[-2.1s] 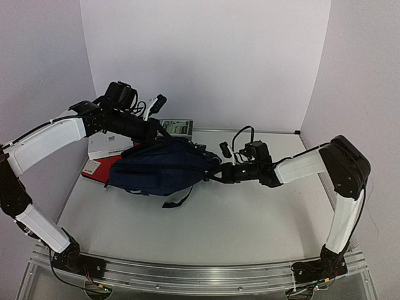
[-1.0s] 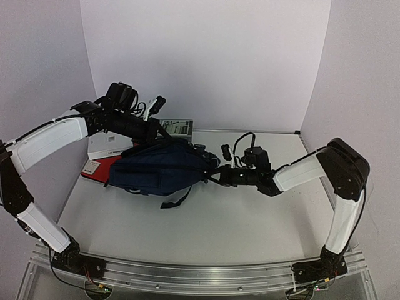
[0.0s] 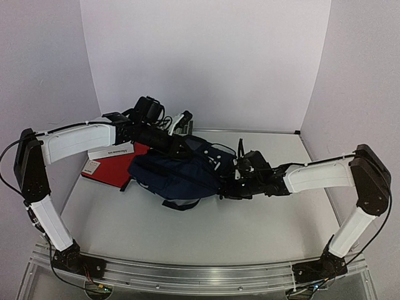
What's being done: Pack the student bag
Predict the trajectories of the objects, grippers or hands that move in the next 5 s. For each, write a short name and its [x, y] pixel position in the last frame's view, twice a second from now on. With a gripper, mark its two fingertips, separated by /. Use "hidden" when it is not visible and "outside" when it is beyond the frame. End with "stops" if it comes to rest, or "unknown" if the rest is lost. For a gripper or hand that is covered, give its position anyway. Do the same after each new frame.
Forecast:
navy blue backpack: [182, 171] [185, 173] [184, 177] [184, 178] [192, 179] [205, 180] [215, 181] [219, 182] [219, 181] [219, 179] [218, 177]
left gripper: [194, 153]/[193, 155] [180, 165]/[177, 171] [146, 189]/[140, 202] [138, 200]/[136, 209] [142, 180]/[141, 185] [155, 165]/[154, 168] [168, 151]/[167, 153] [172, 136]/[172, 138] [165, 157]/[164, 159] [175, 181]/[174, 184] [189, 195]/[188, 197]
right gripper: [219, 189]/[219, 191] [218, 191]/[218, 193] [215, 193]/[216, 196] [214, 194]/[215, 197] [209, 201]/[209, 204] [203, 206]/[204, 209] [201, 205]/[205, 211] [201, 199]/[208, 210] [195, 195]/[202, 206] [192, 191]/[195, 195] [199, 191]/[201, 194]

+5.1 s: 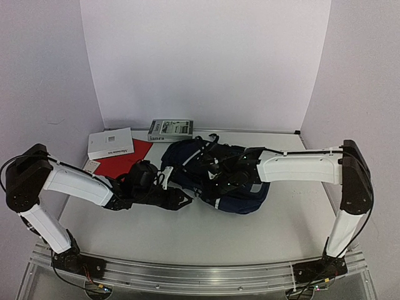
navy blue backpack: [218, 176] [218, 177] [217, 177] [218, 177] [219, 178] [220, 180] [224, 182] [224, 182] [224, 184] [224, 187] [228, 189]
left gripper: [193, 199]/[192, 201] [198, 191]/[198, 195] [199, 189]/[198, 191] [195, 186]/[194, 189] [179, 184]/[178, 186] [178, 187]/[177, 190] [183, 194]/[183, 196] [181, 193]/[180, 196] [176, 188]/[176, 190] [171, 182]/[171, 184] [174, 188]/[174, 191]
right gripper: [201, 191]/[202, 194] [203, 190]/[204, 193] [203, 190]/[204, 193] [203, 190]/[205, 193] [207, 194]/[208, 197] [208, 199]/[210, 201] [192, 198]/[195, 201] [191, 197]/[194, 202] [193, 197]/[197, 203] [196, 196]/[200, 205] [179, 200]/[185, 208]

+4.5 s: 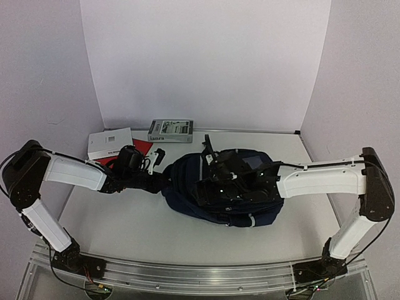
navy blue backpack: [224, 187] [228, 189] [228, 190] [226, 191] [222, 195] [221, 196] [221, 196] [222, 196] [227, 194] [233, 192] [242, 188]
left gripper: [171, 182]/[171, 184] [174, 188]/[174, 191] [172, 186]/[172, 189] [167, 180]/[166, 182] [165, 179]/[164, 181] [162, 181]/[161, 183] [161, 181]/[161, 183] [164, 179]/[164, 181] [175, 173]/[174, 175] [171, 158]/[170, 160] [125, 150]/[124, 152]
right gripper: [196, 196]/[200, 205] [179, 200]/[185, 208] [179, 202]/[184, 209] [186, 208]/[189, 211] [189, 213]/[193, 218] [164, 208]/[170, 216] [171, 209]/[175, 214] [182, 204]/[185, 207] [189, 199]/[192, 201] [191, 195]/[194, 197] [194, 183]/[197, 185]

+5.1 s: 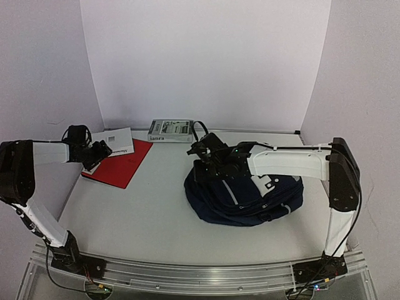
white Afternoon tea book: [111, 144] [111, 144] [111, 144] [114, 143] [121, 149] [135, 170] [143, 186] [143, 190] [142, 188] [151, 185] [172, 183]
left gripper: [112, 151]/[111, 152] [102, 149]/[101, 151] [94, 148]/[93, 150] [96, 146]/[95, 149] [100, 153]/[99, 155] [110, 172]/[109, 174] [115, 183]/[115, 185] [115, 181]/[114, 183] [115, 178]/[114, 180] [123, 174]/[122, 176] [143, 172]/[143, 174]
right gripper: [196, 179]/[198, 181] [195, 183]/[198, 185] [195, 187]/[198, 188] [197, 187]/[199, 189] [198, 186]/[201, 187] [198, 185]/[200, 187] [187, 182]/[192, 187] [173, 185]/[182, 192] [168, 193]/[176, 198] [174, 191]/[182, 198] [195, 187]/[202, 195]

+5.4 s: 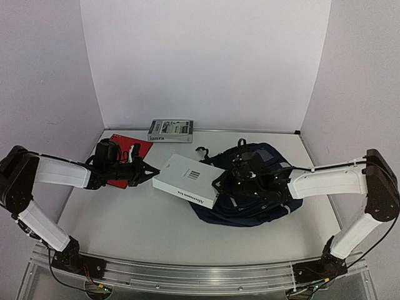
white Afternoon tea book: [189, 181] [196, 183] [196, 183] [194, 181] [192, 171] [186, 166] [175, 162] [154, 160] [144, 168] [145, 169] [163, 173]
left gripper: [160, 171]/[159, 172] [167, 178]/[167, 180] [167, 179]/[166, 181] [166, 179]/[166, 181] [166, 167]/[157, 178] [165, 160]/[156, 171] [156, 156]/[151, 164] [136, 154]/[131, 163] [127, 161]/[122, 170] [128, 163]/[123, 171] [144, 166]/[139, 174]
right gripper: [212, 183]/[217, 193] [219, 182]/[224, 192] [212, 186]/[221, 194] [214, 182]/[221, 191] [216, 170]/[220, 178] [214, 165]/[218, 171] [212, 161]/[216, 169] [211, 161]/[215, 172] [201, 188]/[206, 195] [205, 182]/[207, 184] [211, 161]/[213, 163]

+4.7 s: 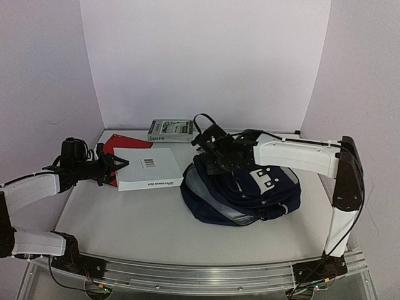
navy blue backpack: [241, 185] [234, 181] [226, 178] [224, 176] [220, 172] [220, 171] [212, 173] [200, 175] [193, 176] [199, 182] [204, 186]
white Afternoon tea book: [148, 169] [176, 175] [197, 173] [213, 171] hidden hidden hidden hidden [194, 167] [199, 174] [202, 178]
left gripper: [129, 163]/[125, 171] [157, 169]/[152, 177] [181, 166]/[176, 175] [197, 163]/[193, 172] [205, 161]/[201, 169] [203, 157]/[200, 167] [188, 149]/[183, 162] [171, 141]/[162, 155] [158, 133]/[148, 147] [147, 126]/[135, 139] [139, 121]/[126, 135]
right gripper: [208, 171]/[211, 173] [213, 153]/[215, 155] [216, 147]/[217, 150] [216, 142]/[217, 145] [214, 138]/[214, 141] [216, 139]/[217, 141] [219, 142]/[220, 144] [222, 145]/[222, 147] [218, 147]/[218, 149] [215, 151]/[216, 153] [216, 154]/[217, 156]

